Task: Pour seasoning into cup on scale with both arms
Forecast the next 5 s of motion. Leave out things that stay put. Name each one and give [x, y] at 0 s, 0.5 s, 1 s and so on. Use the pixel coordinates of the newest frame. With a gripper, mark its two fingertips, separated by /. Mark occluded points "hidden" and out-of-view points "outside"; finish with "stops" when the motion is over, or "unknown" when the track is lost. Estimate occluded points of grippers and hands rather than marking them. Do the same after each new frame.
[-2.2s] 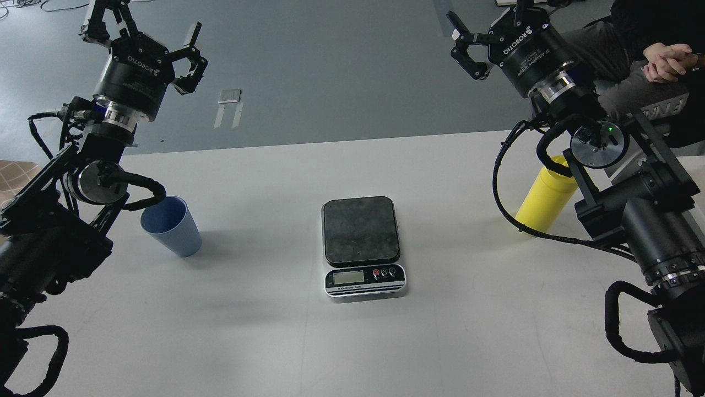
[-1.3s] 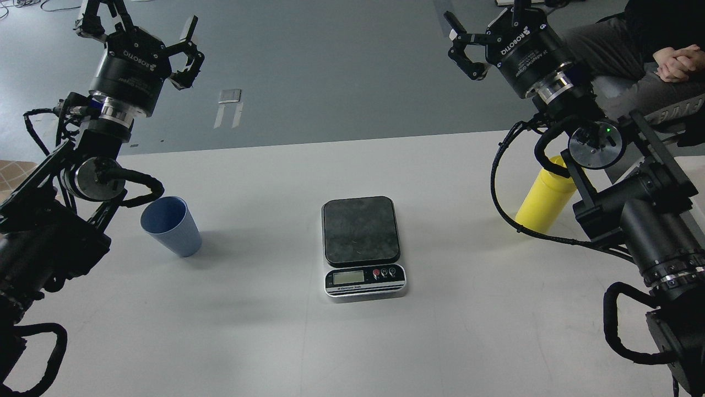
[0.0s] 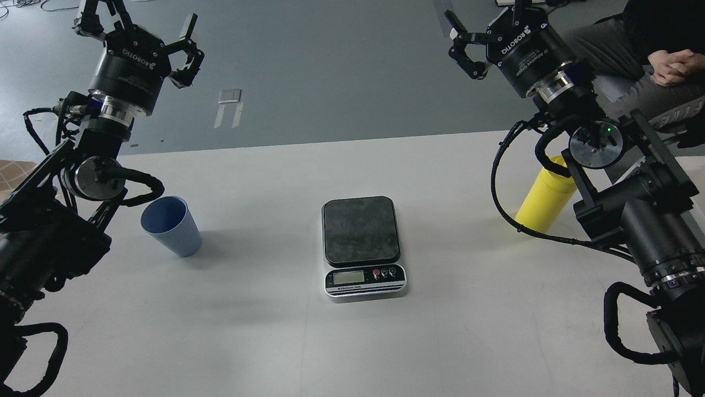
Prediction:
blue cup: [172, 226] [172, 226] [172, 226] [172, 226] [172, 226] [172, 226] [172, 226] [173, 226] [174, 226] [174, 217] [190, 186]
robot's left gripper: outside/[189, 14] outside/[189, 15] outside/[192, 16] outside/[203, 8] [258, 66]/[229, 62] [187, 163]/[151, 138] [158, 184]/[121, 162] [164, 200]/[133, 183] [163, 207]/[145, 199] [155, 205]/[155, 205] [155, 160]/[155, 160]
robot's right gripper: outside/[452, 10] outside/[452, 10] outside/[451, 10] outside/[453, 11] outside/[455, 13] outside/[456, 16] outside/[455, 18] outside/[456, 22] stops

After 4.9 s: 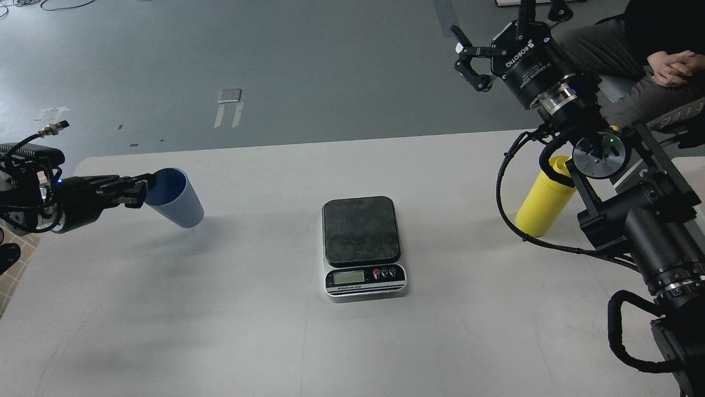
blue cup: [175, 197] [267, 127] [341, 155] [373, 191] [374, 212] [364, 205] [358, 203] stops
robot's left gripper: [153, 177]/[153, 177] [238, 99]/[238, 99] [338, 128]/[338, 128] [364, 158]/[364, 158] [369, 186]/[369, 186] [355, 179]/[355, 179] [351, 177]/[351, 177] [349, 180]/[349, 180] [353, 186]/[341, 175] [356, 184]/[337, 165] [355, 154]/[329, 138]
robot's right gripper: outside/[457, 25] outside/[460, 24] outside/[473, 18] outside/[475, 12] stops

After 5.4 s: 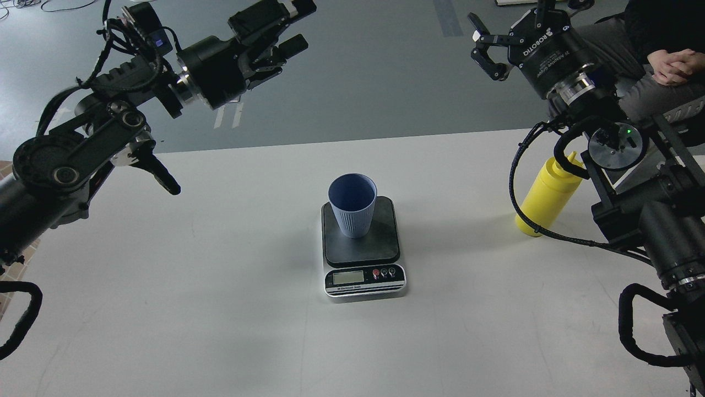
yellow squeeze bottle: [550, 194] [550, 194] [550, 194] [550, 194] [550, 194] [550, 194] [550, 194] [550, 194] [550, 188] [545, 180] [537, 112]
robot's left gripper: [312, 5]/[305, 41] outside/[204, 31] [143, 11]/[192, 51] [141, 10]/[191, 51] [141, 12]/[190, 52] [141, 13]/[190, 53] stops
robot's right gripper: outside/[475, 12] outside/[475, 15] outside outside [696, 120]/[622, 146] [651, 202]/[590, 215] [614, 209]/[560, 219] [596, 201]/[545, 208] [577, 186]/[529, 192] [547, 178]/[529, 181] [542, 102]/[526, 112]

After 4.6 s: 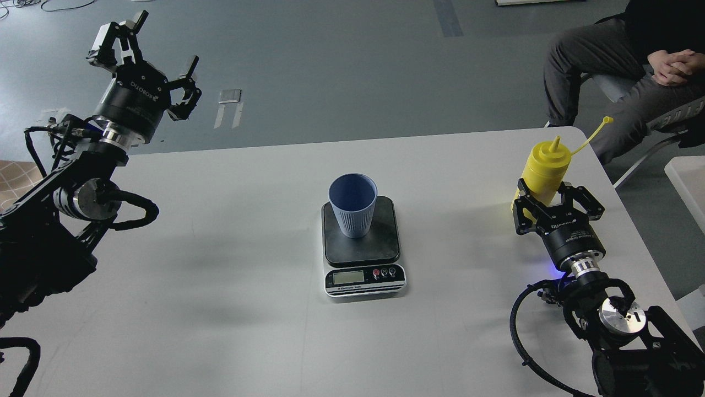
yellow squeeze bottle: [543, 179] [522, 100] [453, 66] [396, 86] [383, 95] [372, 103] [367, 106] [367, 106] [369, 97] [411, 59] [479, 56]
robot's right gripper: [548, 174]/[530, 177] [528, 79]/[513, 92] [449, 53]/[449, 68] [380, 90]/[392, 93] [362, 108]/[375, 106] [364, 111]/[366, 110] [362, 111]/[362, 111] [359, 112]/[359, 112] [356, 105]/[356, 105] [385, 75]/[385, 75] [520, 24]/[520, 24]

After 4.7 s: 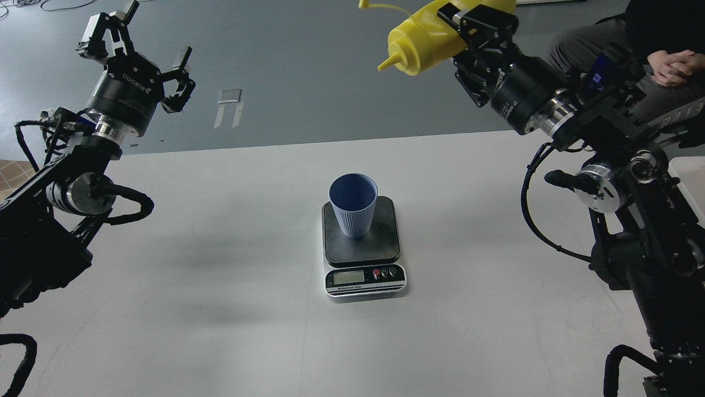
yellow squeeze bottle: [449, 29] [508, 83] [555, 142] [544, 169] [533, 191] [529, 198] [528, 202] stops
robot's left gripper: [134, 5]/[184, 46] [138, 6]/[187, 47] [140, 10]/[189, 51] [139, 7]/[189, 48] [143, 9]/[192, 50] [139, 7]/[188, 49] [140, 6]/[189, 48] [141, 6]/[190, 48] [140, 6]/[189, 48] outside/[194, 37] outside
robot's right gripper: [442, 22]/[442, 22] [543, 80]/[543, 80] [553, 141]/[553, 141] [554, 174]/[554, 174] [528, 190]/[528, 190] [555, 192]/[508, 205] [553, 205]/[506, 219] [559, 228]/[510, 242] [566, 195]/[508, 216] [594, 106]/[532, 153] outside/[590, 14]

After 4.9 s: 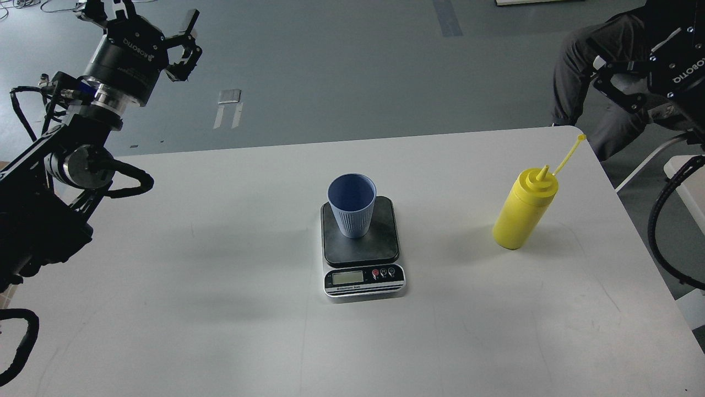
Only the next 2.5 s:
robot's left gripper: outside/[190, 8] outside outside/[200, 14] outside/[207, 7] outside/[214, 6] outside/[213, 11]
robot's right gripper: outside/[593, 34] outside/[502, 16] outside/[484, 34] outside/[495, 6] outside/[500, 9] outside/[507, 12]

